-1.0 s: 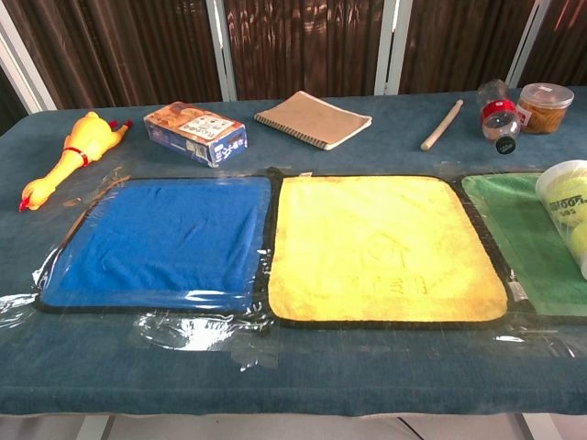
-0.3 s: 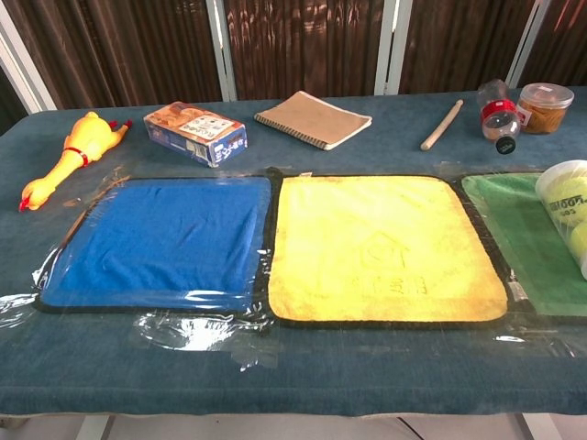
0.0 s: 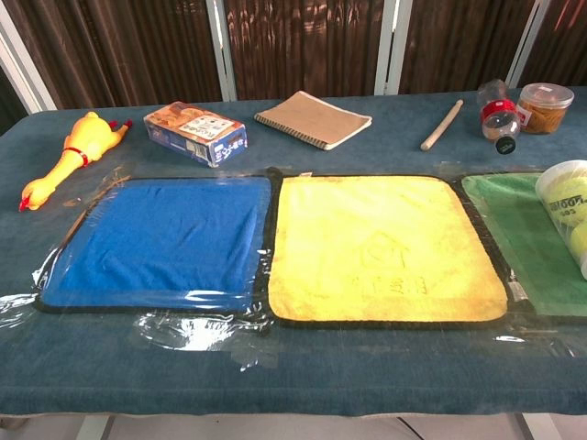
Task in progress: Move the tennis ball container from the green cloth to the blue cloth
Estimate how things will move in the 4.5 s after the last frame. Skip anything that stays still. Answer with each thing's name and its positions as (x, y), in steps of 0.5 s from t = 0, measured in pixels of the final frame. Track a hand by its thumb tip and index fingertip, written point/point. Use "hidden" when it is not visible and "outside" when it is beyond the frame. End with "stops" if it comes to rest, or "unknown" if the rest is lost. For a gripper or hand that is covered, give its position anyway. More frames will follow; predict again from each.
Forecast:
clear tennis ball container: (585, 221) (559, 221) (508, 218) (447, 213) (404, 210) (349, 206) (302, 203) (260, 201) (218, 199) (214, 199)
right robot hand: outside outside (567, 248)/(538, 206) (509, 242)/(477, 207) (458, 231)/(432, 203) (403, 230)/(380, 206) (357, 221)/(336, 198) (315, 220)/(299, 196) (299, 217)/(282, 186) (342, 209)/(317, 166)

